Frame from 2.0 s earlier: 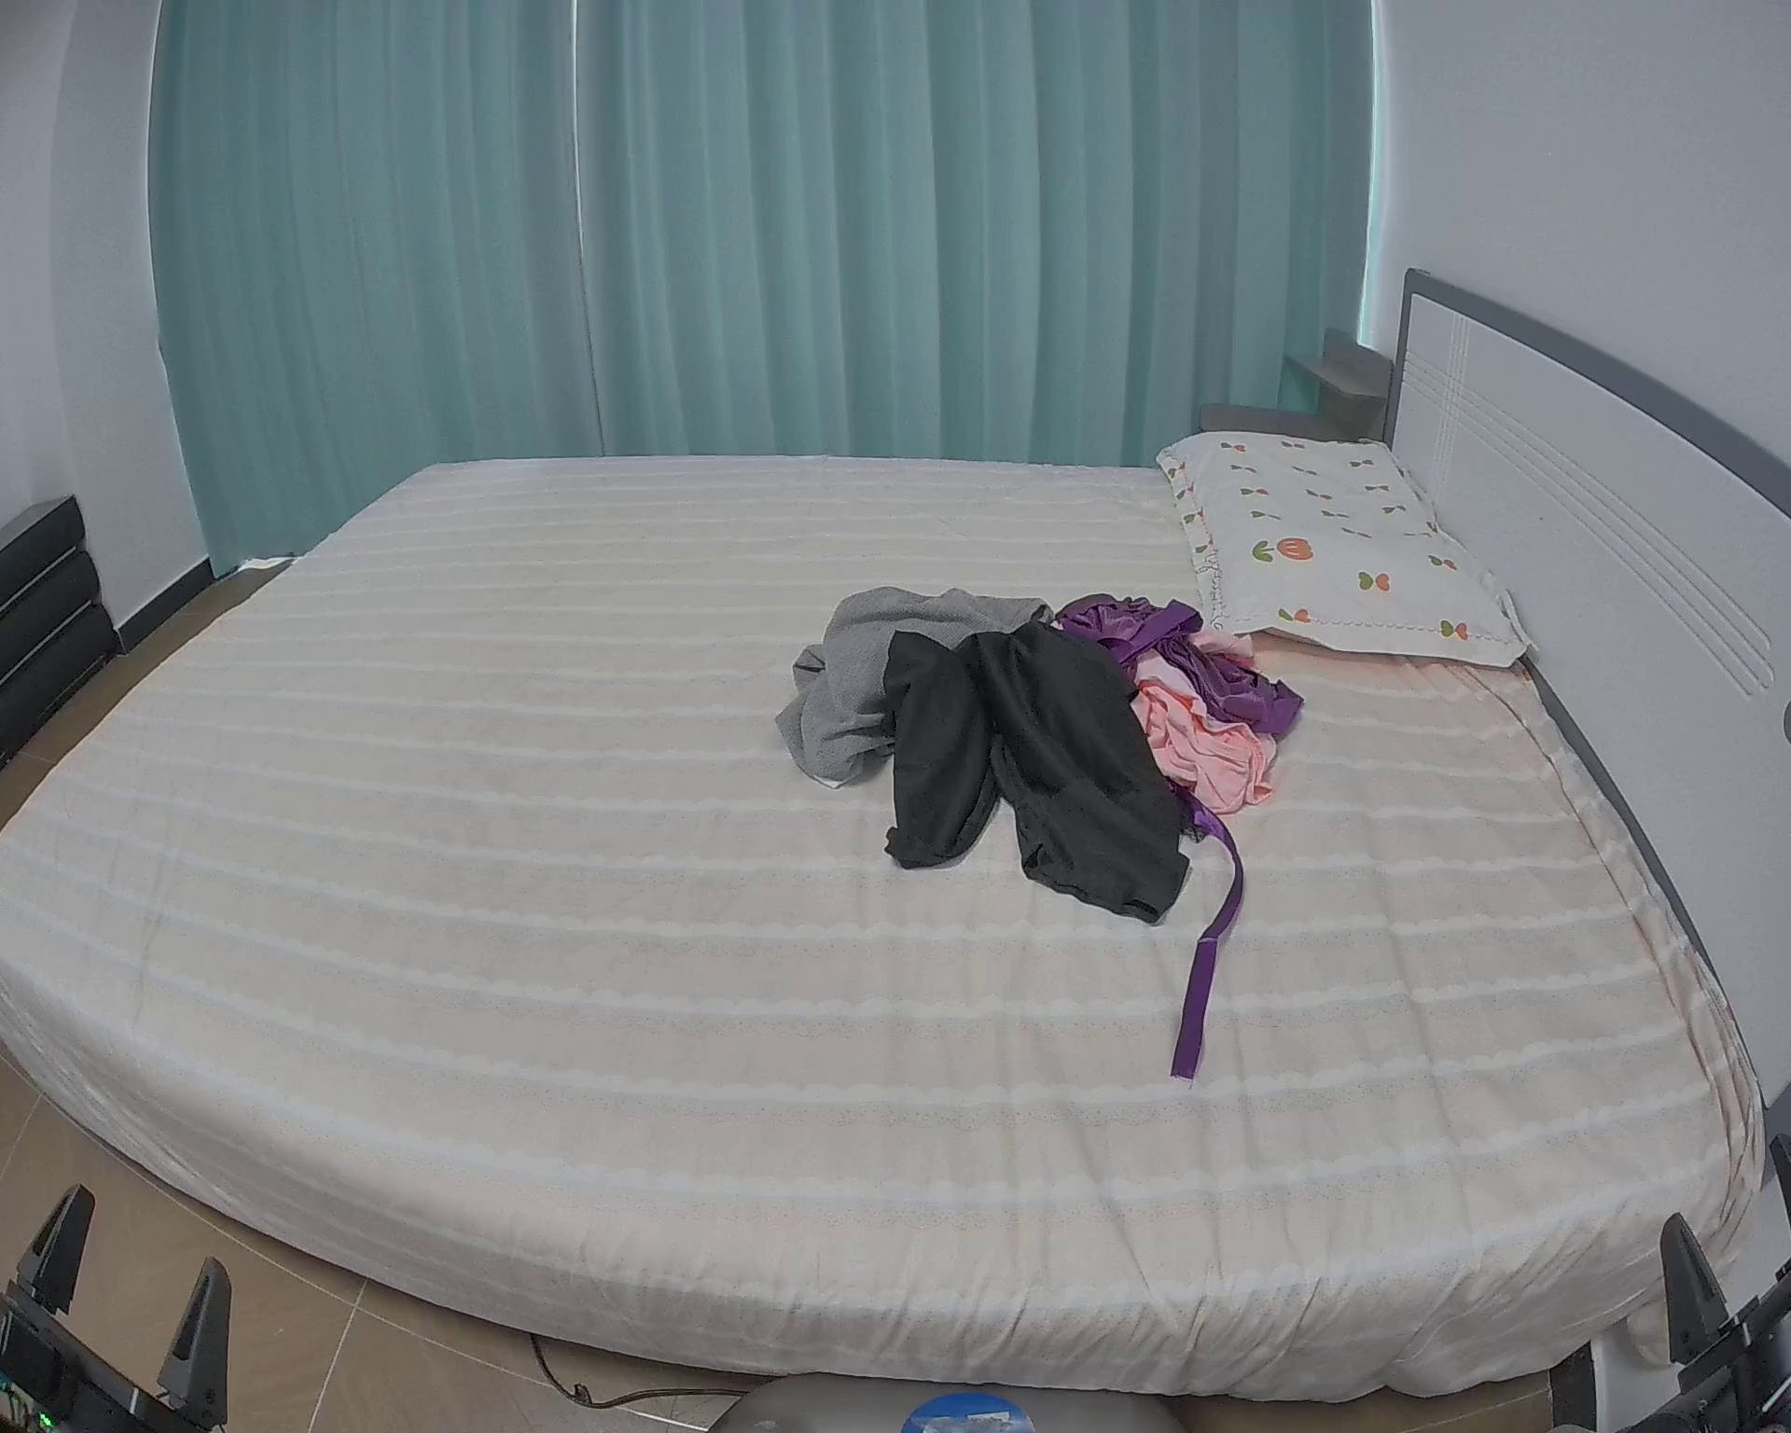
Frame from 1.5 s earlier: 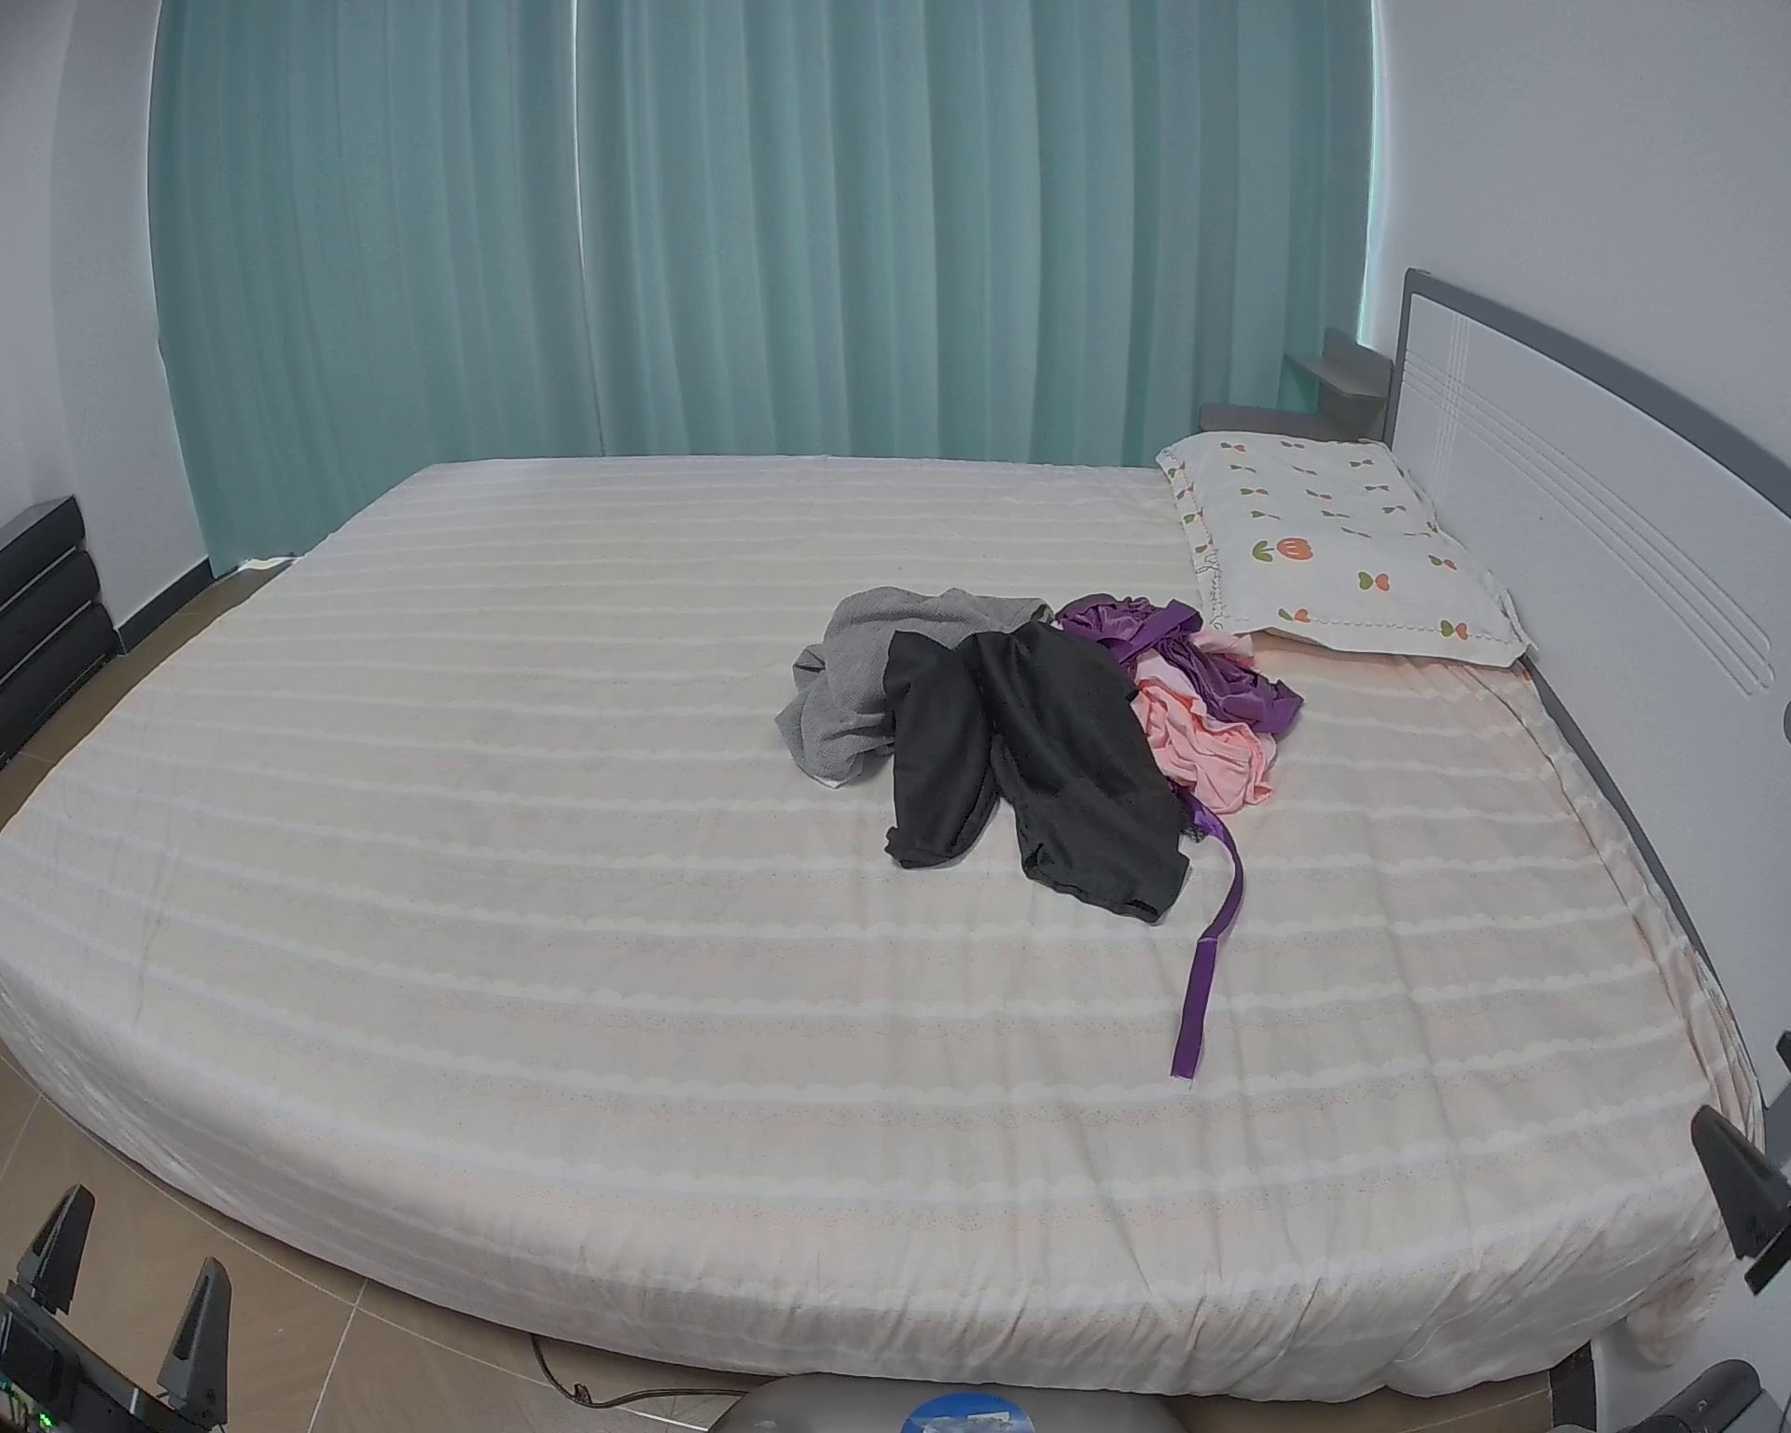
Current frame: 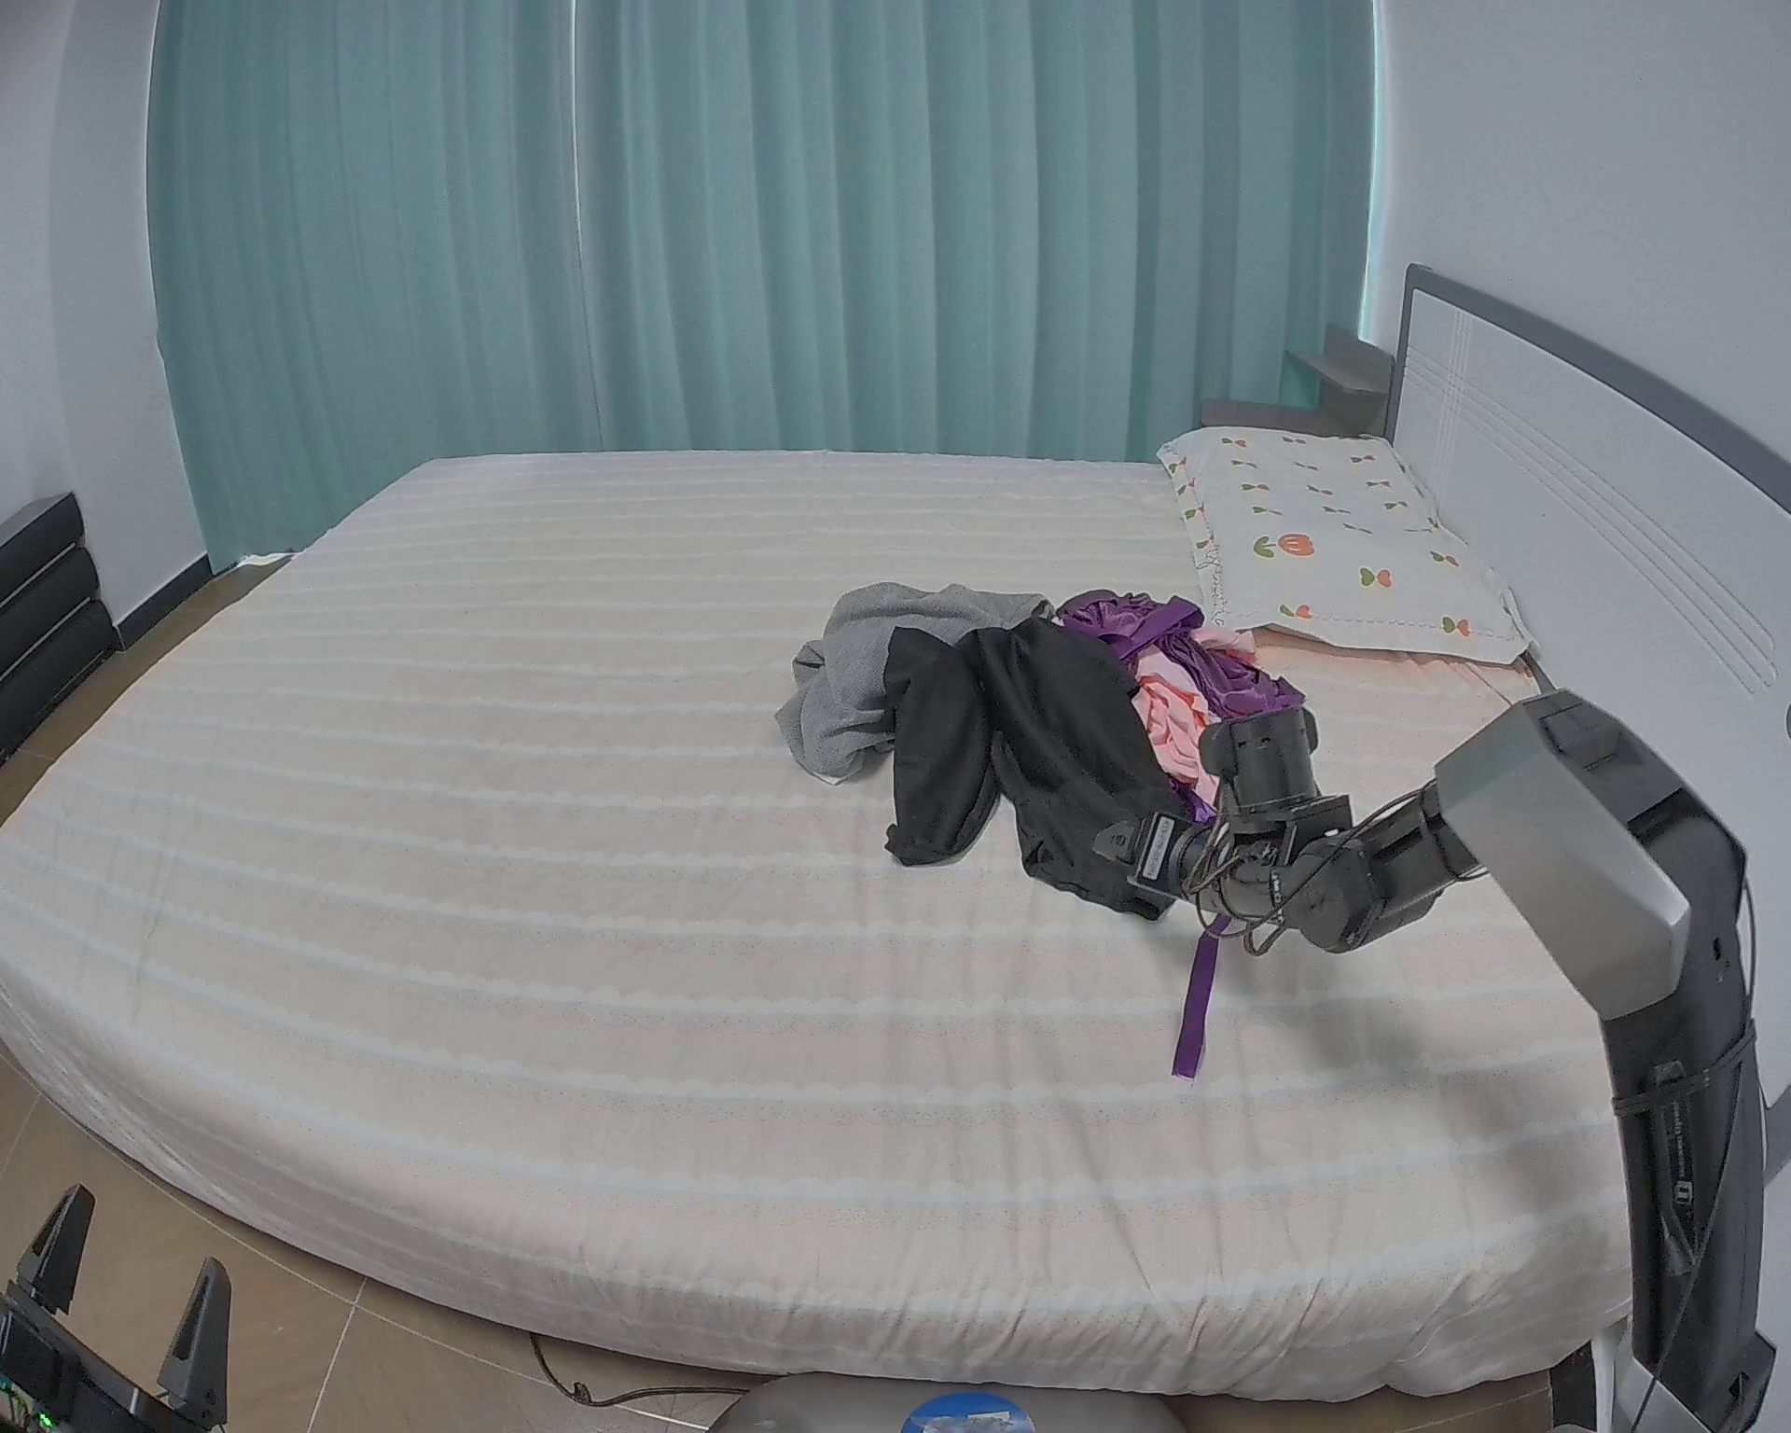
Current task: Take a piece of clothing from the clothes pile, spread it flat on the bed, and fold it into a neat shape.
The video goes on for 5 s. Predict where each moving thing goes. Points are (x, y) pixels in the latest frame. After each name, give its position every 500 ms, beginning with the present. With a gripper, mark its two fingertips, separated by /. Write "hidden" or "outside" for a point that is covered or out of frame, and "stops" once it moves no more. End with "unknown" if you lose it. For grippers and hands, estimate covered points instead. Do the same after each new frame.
black T-shirt: (1035, 756) (1035, 756) (1039, 766) (1043, 776) (1049, 789) (1081, 795) (1174, 745) (1166, 764) (1159, 783) (1151, 797) (1143, 793)
robot's left gripper: (90, 1193)/(217, 1265) (90, 1193)/(217, 1265) (90, 1193)/(217, 1265) (90, 1193)/(217, 1265) (90, 1193)/(217, 1265) (90, 1194)/(217, 1265) (95, 1193)/(224, 1272) (56, 1101)/(161, 1186) (288, 1074)/(403, 1142) (583, 1095)/(715, 1134) (787, 1079)/(919, 1076)
robot's right gripper: (1108, 844)/(1209, 880) (1103, 852)/(1198, 893) (1102, 842)/(1178, 888) (1148, 906)/(1153, 909) (1174, 918)/(1178, 922) (1239, 724)/(1243, 729) (1299, 461)/(1301, 467) (1282, 480)/(1285, 486) (1275, 482)/(1278, 488) (1262, 492)/(1265, 498) (1242, 479)/(1245, 486)

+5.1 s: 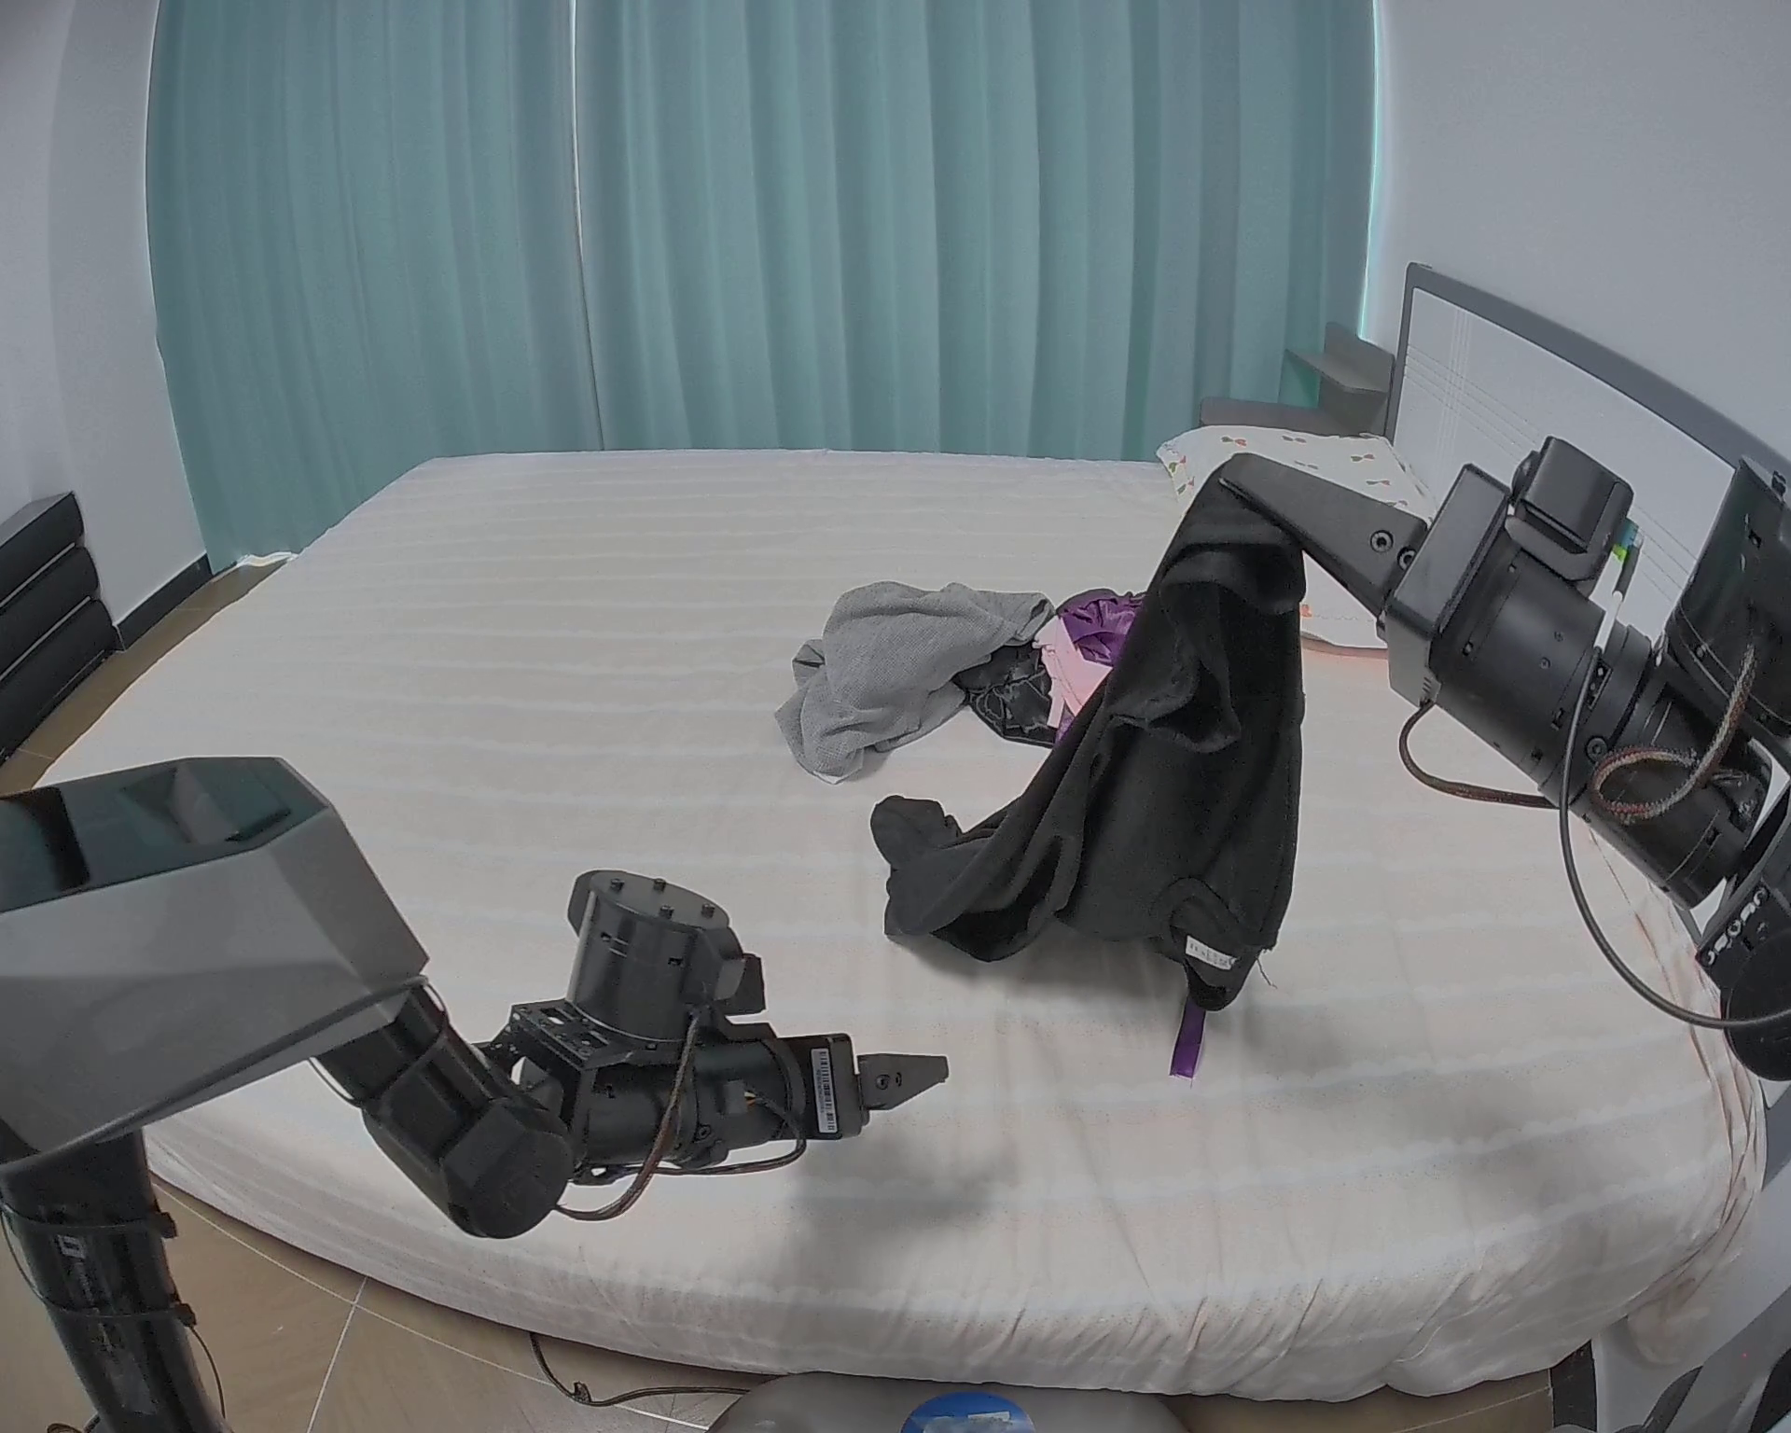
black T-shirt: (1142, 792) (1152, 762) (1169, 744) (1170, 812) (1144, 883) (1055, 835) (1018, 937) (1000, 935) (998, 925) (1016, 923) (1057, 920)
robot's left gripper: (805, 1075)/(936, 1068) (896, 998)/(1020, 985) (930, 968)/(1036, 954) (946, 995)/(953, 993) (816, 829)/(824, 825) (710, 655)/(718, 650) (712, 851)/(719, 846) (692, 905)/(699, 899) (691, 885)/(697, 879) (680, 866)/(685, 859) (655, 838)/(659, 830)
robot's right gripper: (1237, 470)/(1240, 477) (1223, 400)/(1225, 407) (1237, 316)/(1239, 325) (1301, 379)/(1304, 386) (1320, 514)/(1323, 519) (1335, 534)/(1338, 539) (1246, 754)/(1250, 758) (1241, 792)/(1245, 796) (1200, 758)/(1204, 762) (1181, 802)/(1185, 806) (1221, 749)/(1225, 753)

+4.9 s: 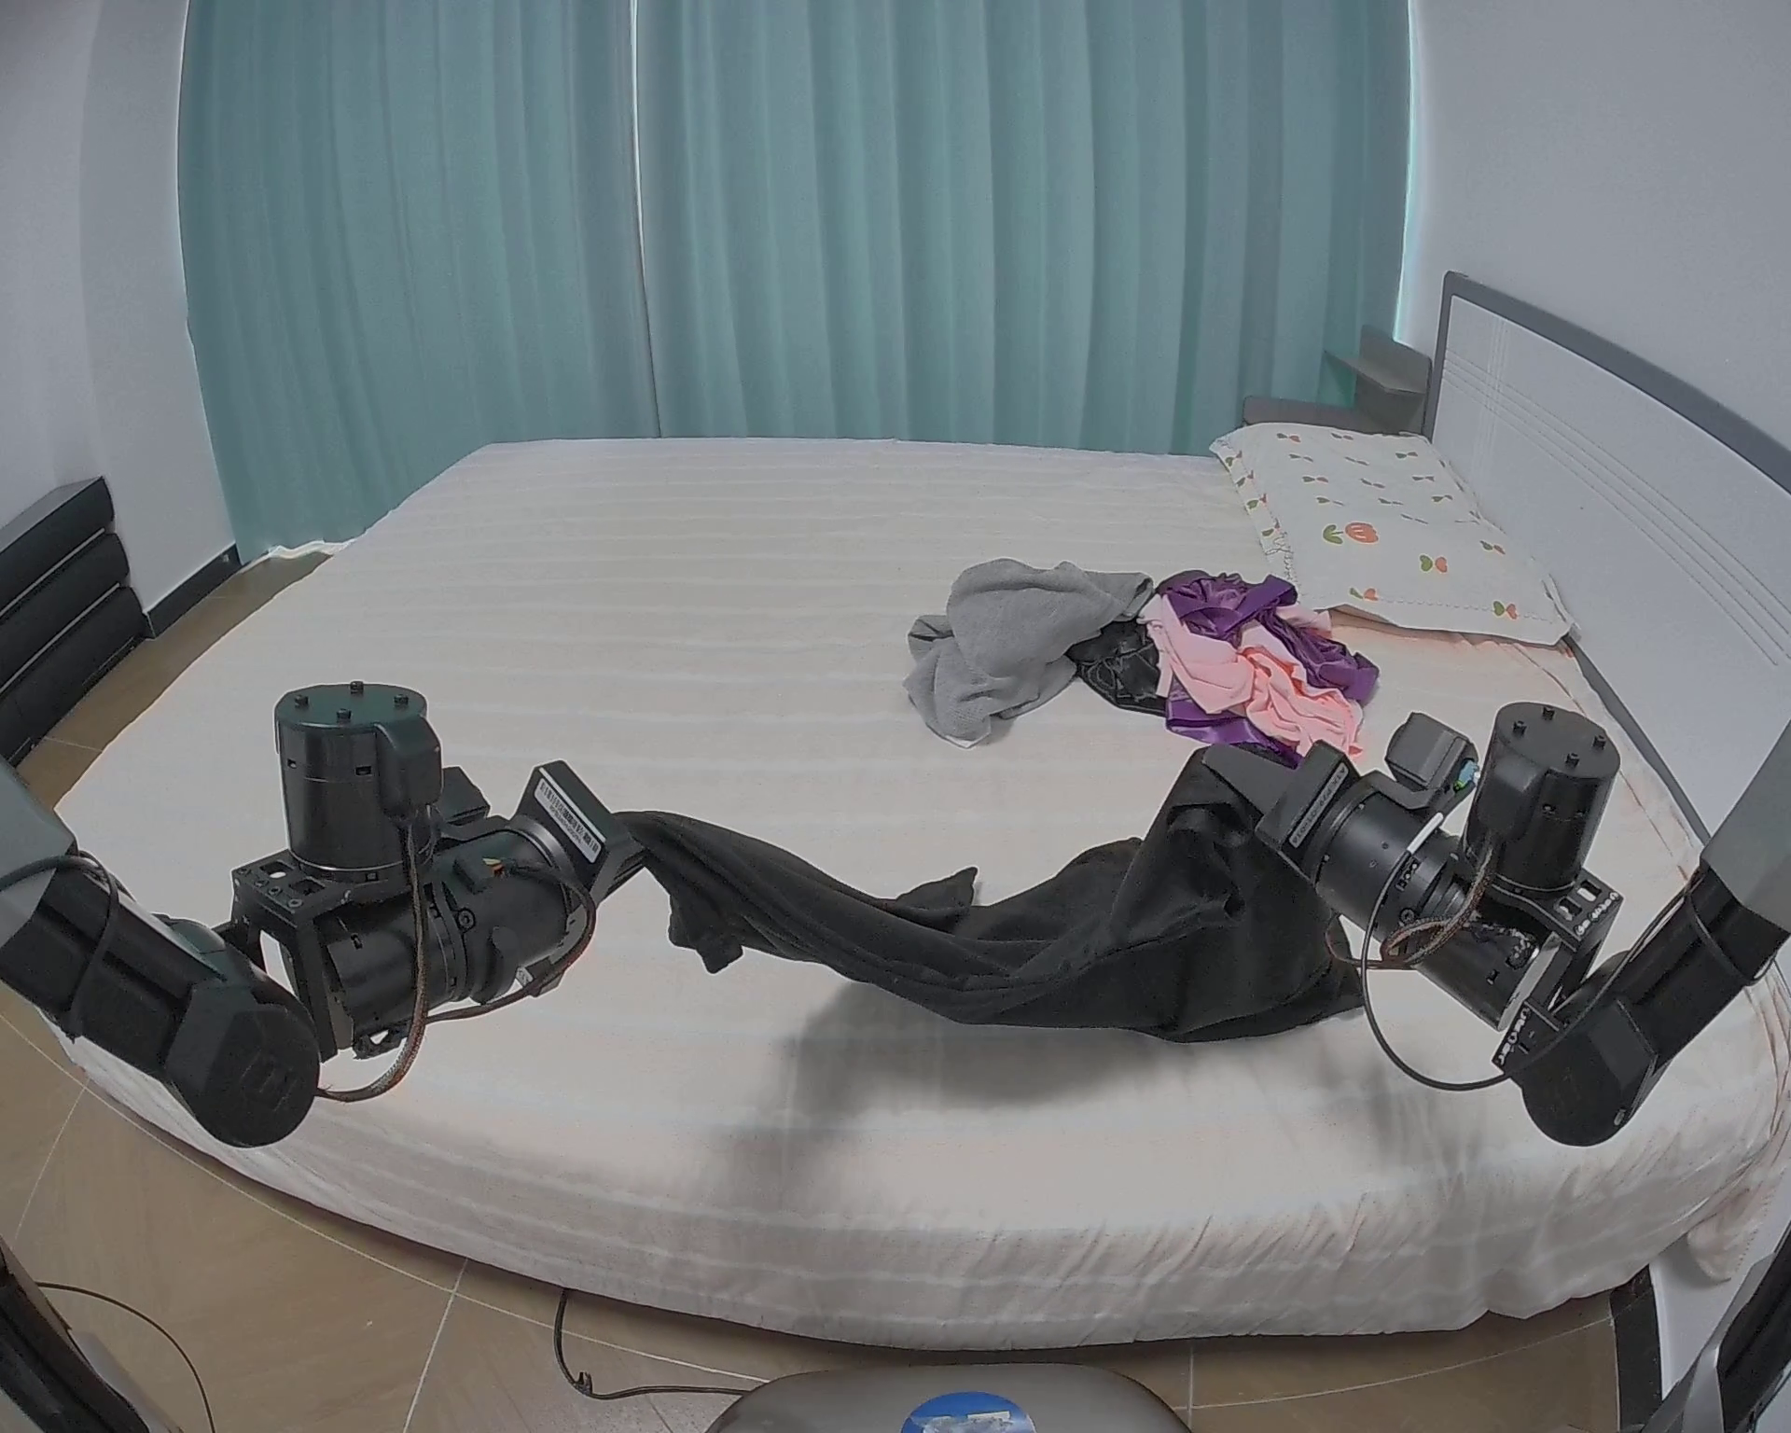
black T-shirt: (1049, 921) (1086, 915) (1091, 915) (1091, 918) (1089, 931) (1073, 916) (1041, 826) (1013, 711) (1007, 798) (1007, 891) (1005, 949)
robot's left gripper: (658, 842)/(663, 835) (640, 831)/(645, 823) (603, 825)/(609, 818) (599, 822)/(605, 815) (597, 823)/(603, 816) (595, 827)/(601, 820) (538, 742)/(544, 735) (557, 540)/(563, 533) (633, 563)/(639, 556) (686, 637)/(692, 632) (730, 723)/(736, 718)
robot's right gripper: (1215, 757)/(1219, 761) (1240, 733)/(1244, 738) (1244, 734)/(1247, 738) (1255, 716)/(1259, 720) (1244, 730)/(1248, 734) (1286, 737)/(1289, 741) (1387, 522)/(1390, 527) (1414, 340)/(1417, 347) (1324, 424)/(1327, 429) (1274, 524)/(1278, 528) (1236, 641)/(1242, 646)

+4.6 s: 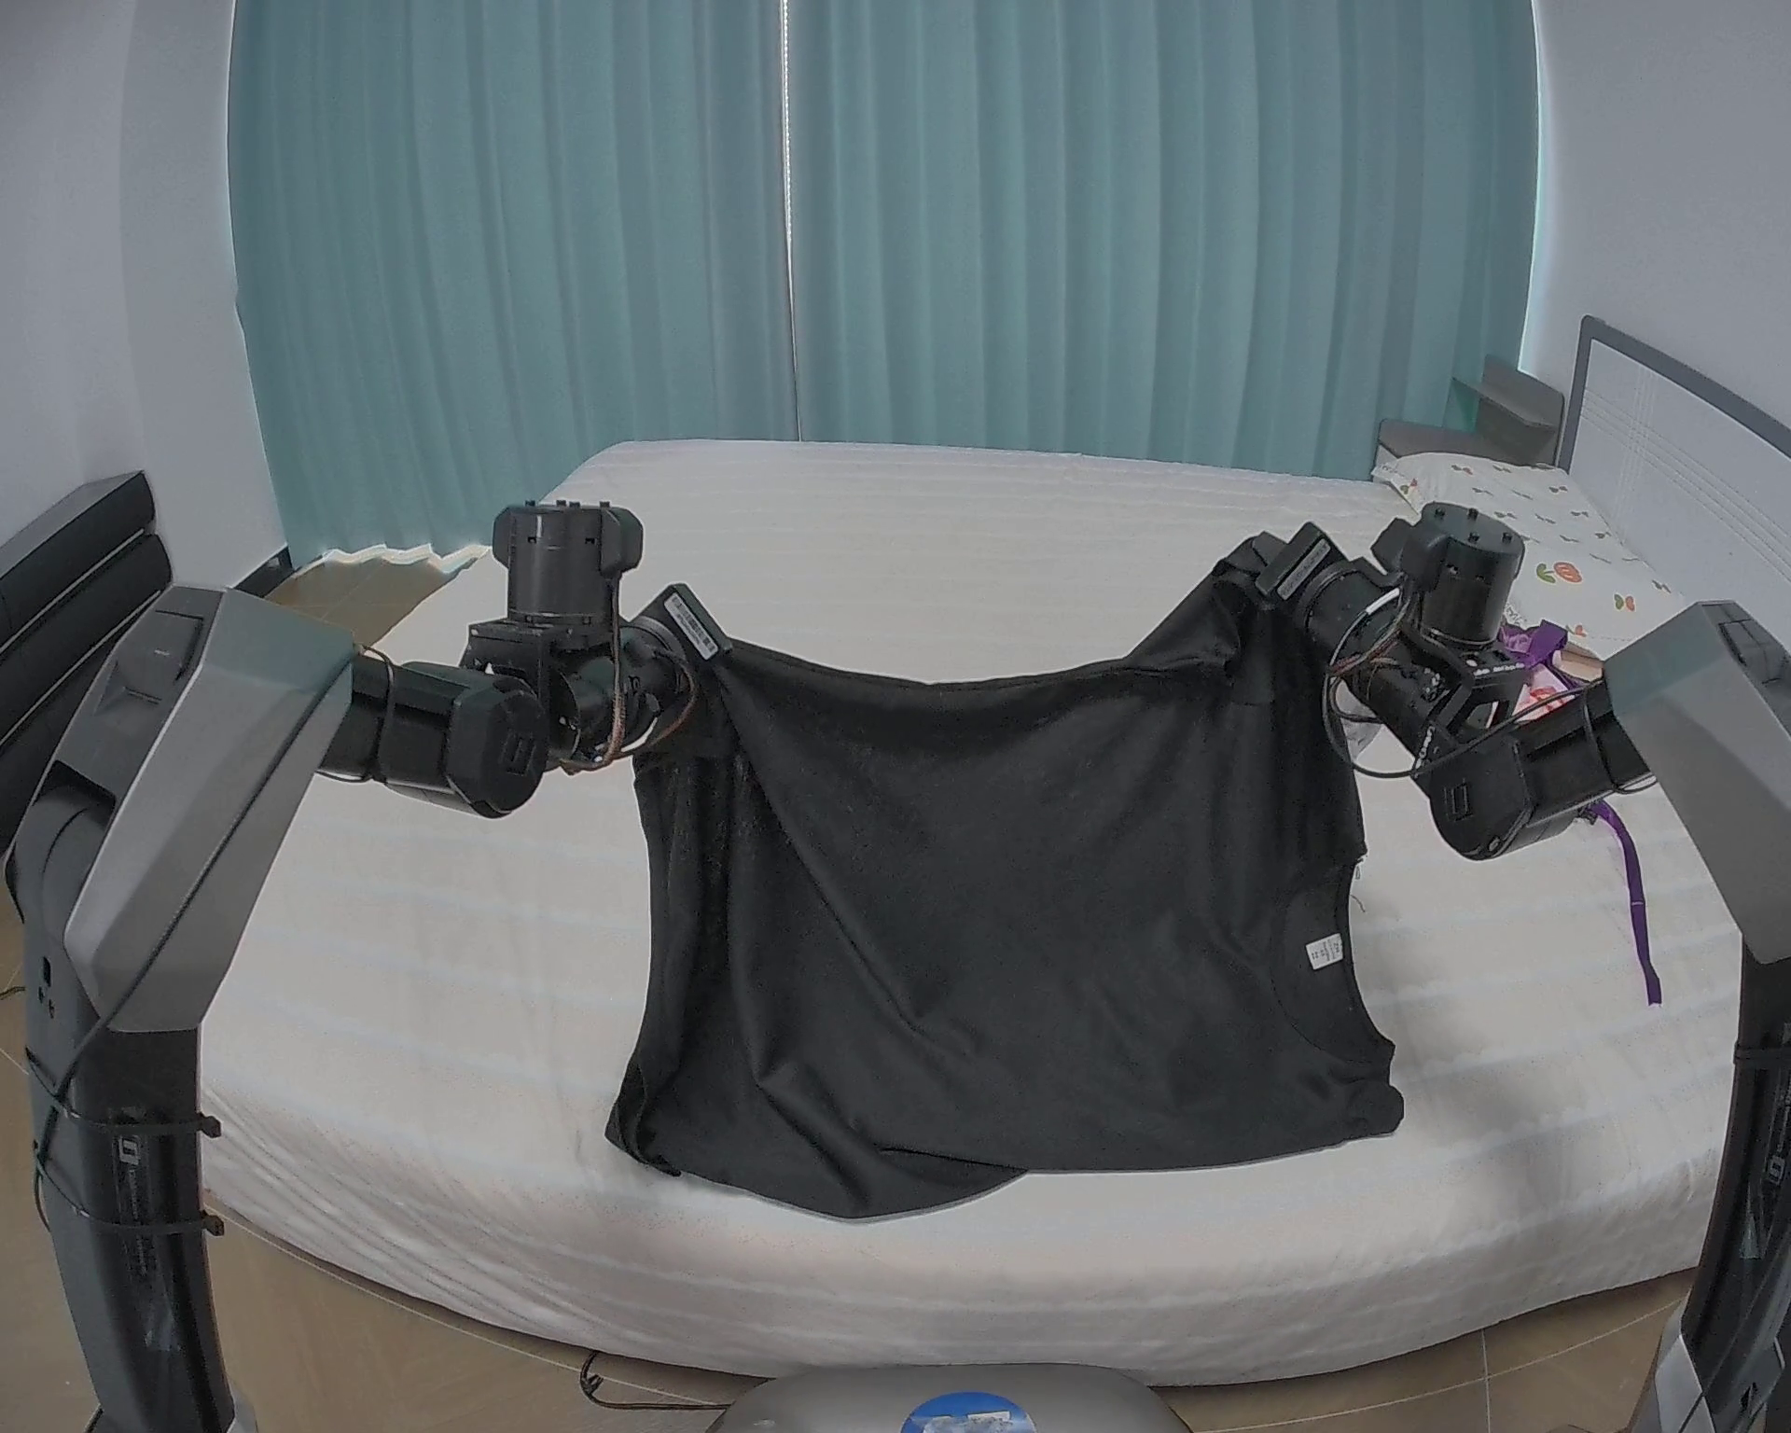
black T-shirt: (1007, 910) (1005, 959) (1002, 1008) (1003, 1019) (1004, 1031) (1005, 1051) (1006, 1077) (1007, 1097) (1007, 1097) (1016, 1086) (1019, 1083)
robot's left gripper: (692, 659)/(698, 654) (727, 744)/(740, 733) (650, 857)/(741, 786) (605, 925)/(699, 852) (595, 956)/(674, 859) (593, 975)/(671, 875) (590, 993)/(667, 893) (590, 1010)/(667, 911) (591, 1015)/(668, 916) (593, 1012)/(668, 911) (593, 1004)/(666, 901)
robot's right gripper: (1263, 550)/(1267, 554) (1223, 659)/(1243, 675) (1235, 703)/(1308, 765) (1286, 764)/(1353, 828) (1298, 816)/(1360, 888) (1255, 848)/(1323, 917) (1230, 926)/(1307, 992) (1191, 955)/(1274, 1016) (1173, 917)/(1256, 979) (1180, 755)/(1251, 821) (1242, 789)/(1307, 853)

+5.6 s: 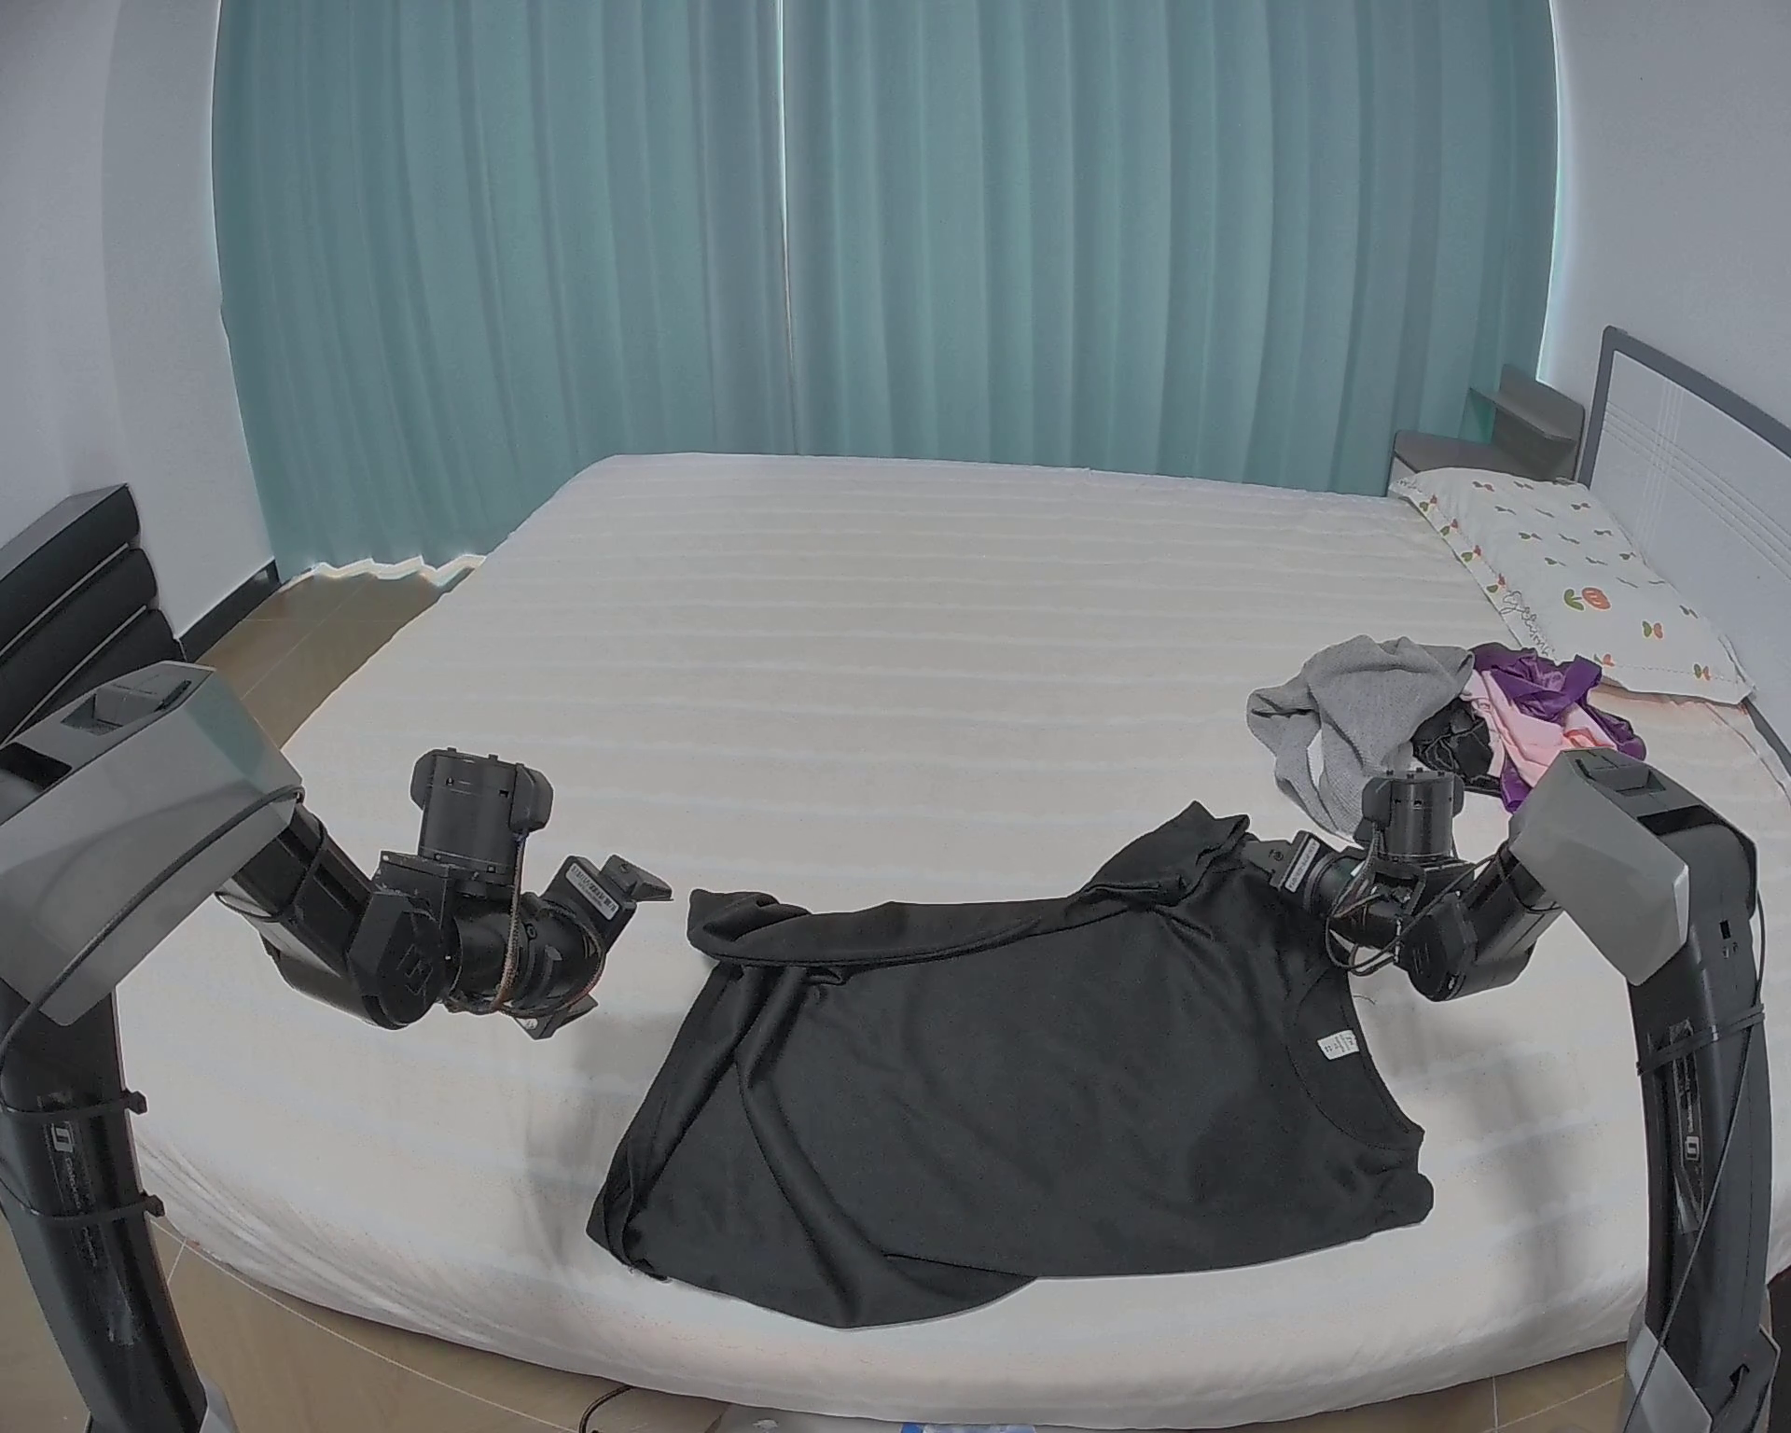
black T-shirt: (1019, 1083) (1027, 1075) (1030, 1072) (1030, 1072) (1030, 1072) (1002, 1052) (993, 1058) (993, 1058) (993, 1058) (992, 1023) (991, 987)
robot's left gripper: (592, 1000)/(664, 897) (590, 1000)/(663, 899) (600, 980)/(672, 880) (659, 948)/(742, 862) (732, 948)/(787, 900) (711, 776)/(716, 771) (650, 818)/(723, 738) (589, 903)/(668, 821) (580, 1031)/(661, 937) (589, 1104)/(667, 1003) (583, 1133)/(672, 1046)
robot's right gripper: (1251, 853)/(1308, 893) (1334, 845)/(1338, 848) (1312, 836)/(1357, 870) (1353, 822)/(1408, 898) (1371, 807)/(1419, 892) (1369, 811)/(1418, 896) (1360, 823)/(1411, 906) (1360, 842)/(1419, 916) (1373, 963)/(1434, 1032) (1372, 1016)/(1435, 1081) (1365, 1038)/(1427, 1099)

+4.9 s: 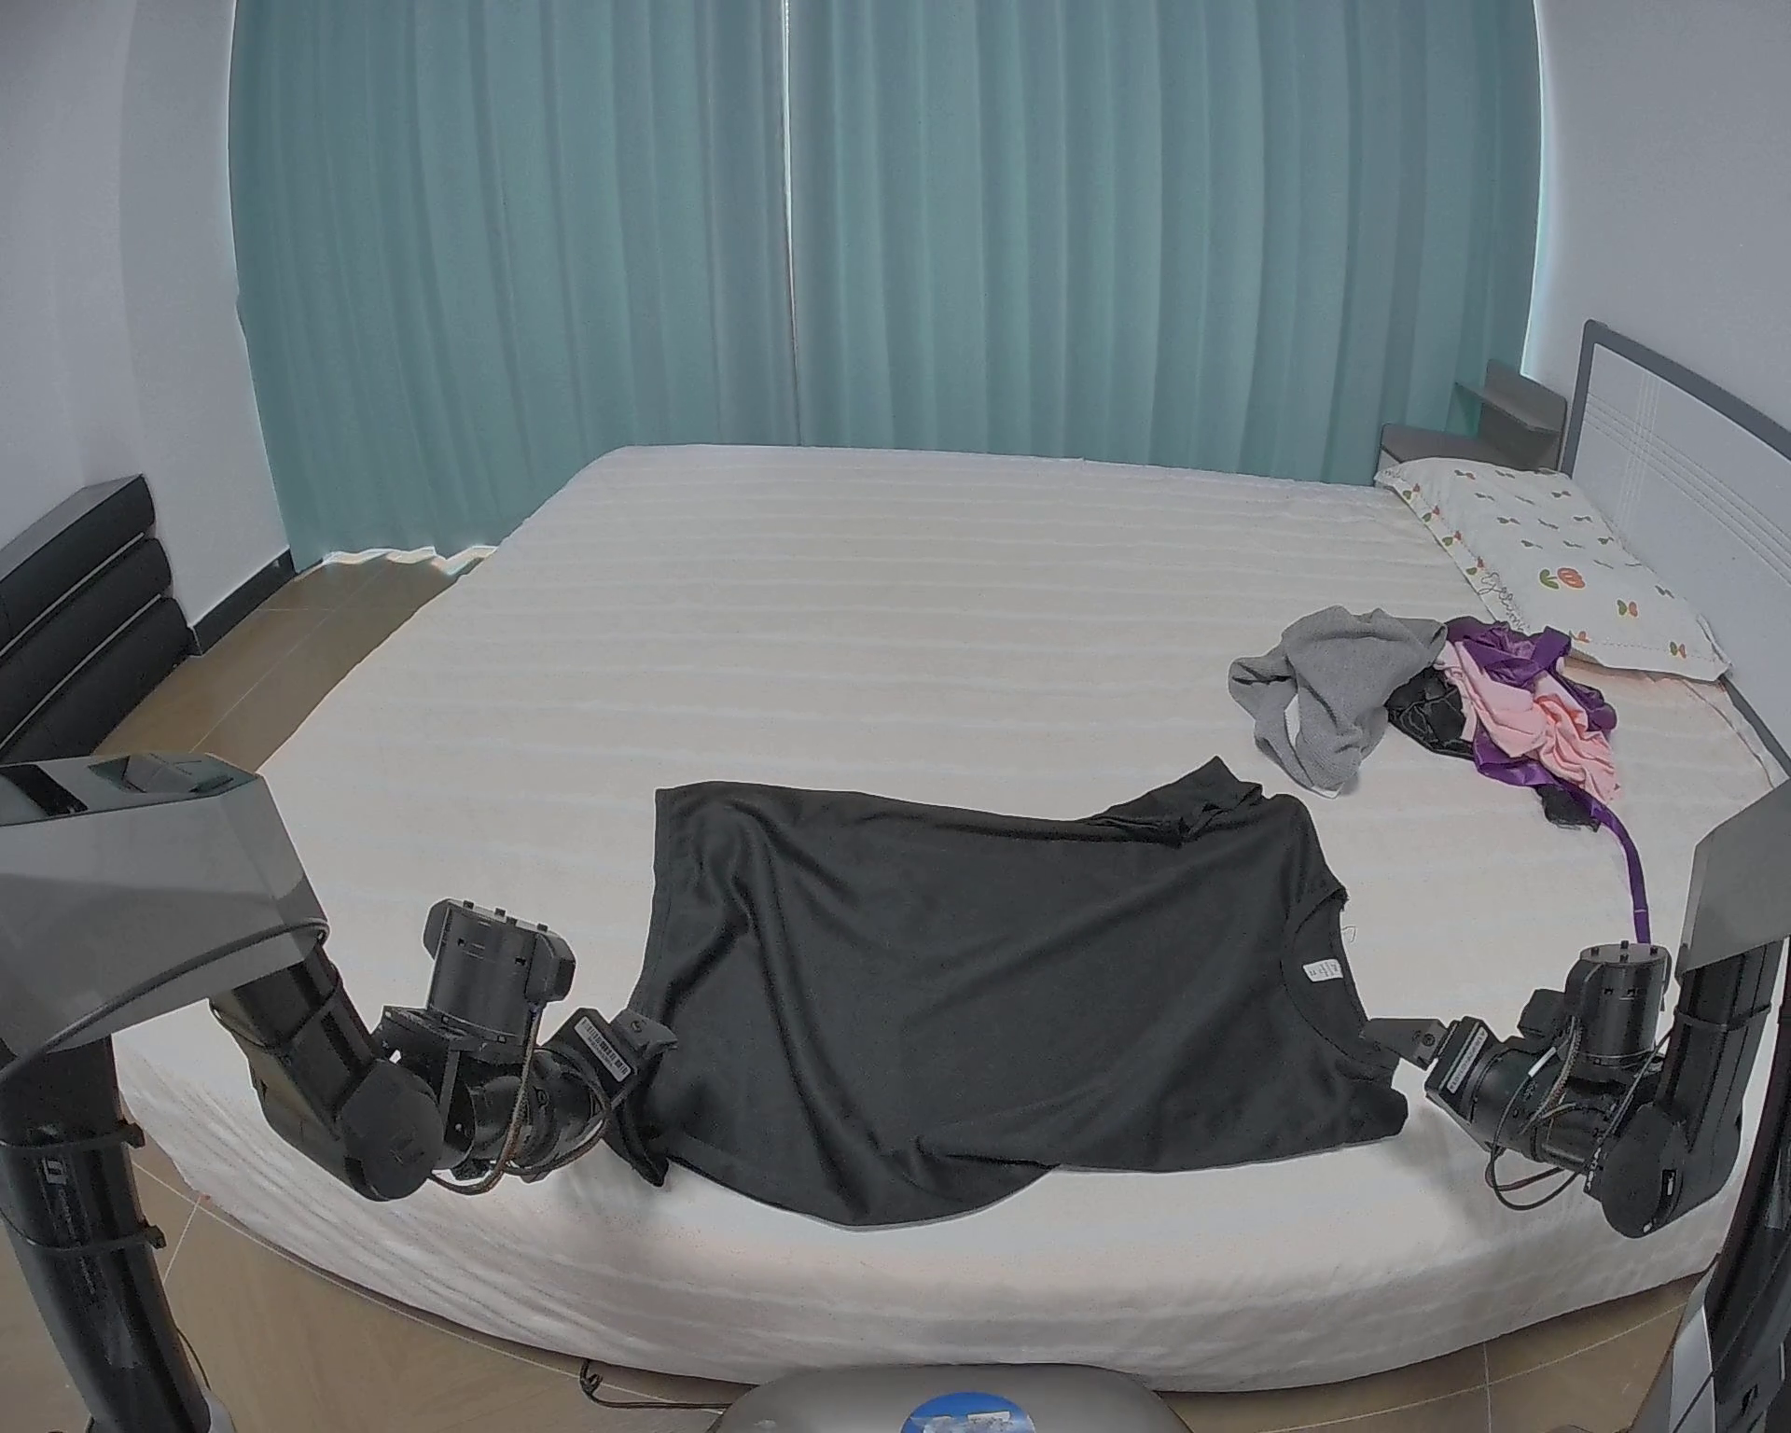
black T-shirt: (991, 988) (991, 982) (988, 982) (979, 976) (975, 966) (967, 945) (963, 938) stops
robot's left gripper: (579, 1131)/(667, 1043) (612, 1117)/(670, 1068) (599, 1103)/(605, 1098) (558, 1083)/(564, 1079) (551, 1065)/(556, 1061) (543, 1048)/(548, 1043) (547, 1050)/(552, 1045) stops
robot's right gripper: (1369, 1030)/(1431, 1091) (1358, 1048)/(1421, 1107) (1354, 1050)/(1418, 1109) (1336, 1076)/(1402, 1130) (1372, 1049)/(1376, 1052) (1360, 935)/(1364, 938) (1314, 854)/(1318, 857) (1253, 830)/(1301, 868) (1263, 872)/(1333, 932) (1248, 910)/(1319, 963) (1229, 928)/(1286, 968)

